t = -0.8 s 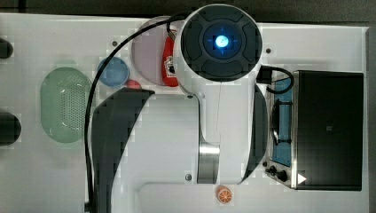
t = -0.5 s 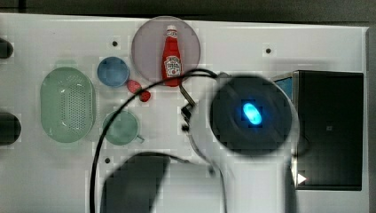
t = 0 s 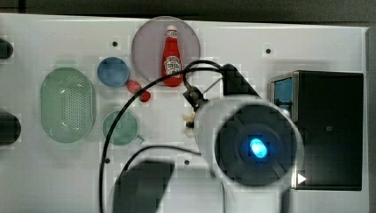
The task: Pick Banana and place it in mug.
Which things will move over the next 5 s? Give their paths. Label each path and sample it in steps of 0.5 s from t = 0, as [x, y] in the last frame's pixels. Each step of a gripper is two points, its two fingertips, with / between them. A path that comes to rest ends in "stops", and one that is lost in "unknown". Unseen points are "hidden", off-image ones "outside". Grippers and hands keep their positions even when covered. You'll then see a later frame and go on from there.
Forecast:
peeled yellow banana: [198, 125] hidden hidden hidden hidden [196, 117] hidden [121, 139] [100, 141] hidden hidden
gripper: [222, 133]/[196, 103] [208, 142]/[186, 128] [207, 137]/[184, 132] [204, 128]/[183, 125] [200, 132]/[190, 131] [199, 120]/[189, 119] [192, 130]/[179, 128] [143, 134]/[129, 131] [113, 145]/[101, 140] [124, 146]/[108, 138] [129, 148]/[106, 136]

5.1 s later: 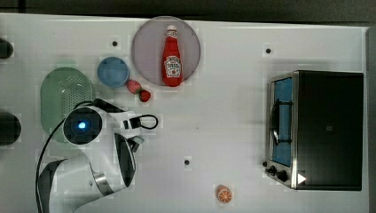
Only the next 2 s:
gripper: [129, 144]/[105, 132] [161, 131]/[139, 112] [239, 121]/[217, 84] [248, 148]/[223, 110] [234, 143]/[207, 108]

